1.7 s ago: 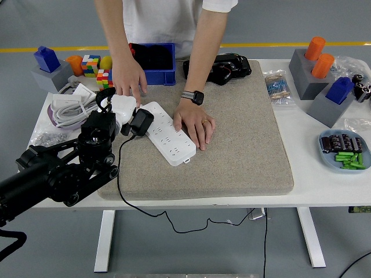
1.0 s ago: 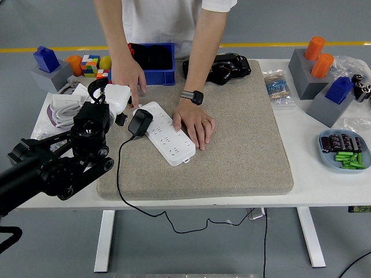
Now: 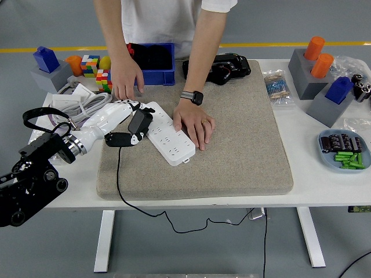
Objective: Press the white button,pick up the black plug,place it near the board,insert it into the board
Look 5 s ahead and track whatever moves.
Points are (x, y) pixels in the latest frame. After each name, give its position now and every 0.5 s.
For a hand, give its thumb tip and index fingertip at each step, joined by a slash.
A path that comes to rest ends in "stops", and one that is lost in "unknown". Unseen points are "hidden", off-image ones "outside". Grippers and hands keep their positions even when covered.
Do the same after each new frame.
white and black robot hand: (143, 135)/(154, 111) (137, 136)/(148, 114) (136, 136)/(145, 114) (140, 134)/(142, 112) (150, 130)/(158, 112) (146, 127)/(155, 109) (145, 127)/(155, 110) (136, 133)/(144, 114) (138, 131)/(140, 112) (139, 128)/(141, 109) (140, 127)/(142, 108)

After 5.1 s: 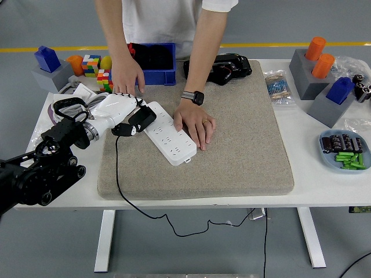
white and black robot hand: (140, 127)/(143, 108) (145, 126)/(148, 107) (147, 129)/(150, 109) (126, 88)/(128, 70) (90, 81)/(88, 66) (66, 92)/(62, 79) (51, 91)/(46, 78) (46, 88)/(40, 75) (44, 88)/(38, 75) (46, 93)/(39, 80) (47, 94)/(41, 81)
human hand on the left: (142, 92)/(133, 103) (141, 92)/(132, 102) (141, 93)/(132, 102) (107, 57)/(99, 65) (42, 8)/(44, 17) outside outside outside outside outside outside
human hand on the right: (178, 130)/(198, 147) (177, 130)/(198, 147) (177, 130)/(198, 147) (180, 129)/(199, 146) (184, 123)/(198, 142) outside outside outside outside outside outside

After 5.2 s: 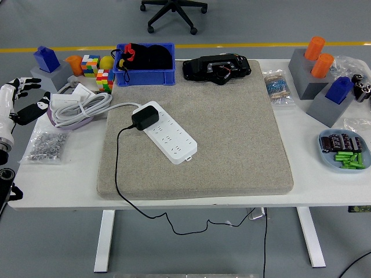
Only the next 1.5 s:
white and black robot hand: (48, 93)/(41, 80) (49, 90)/(42, 77) (54, 88)/(47, 75) (53, 79)/(46, 66)

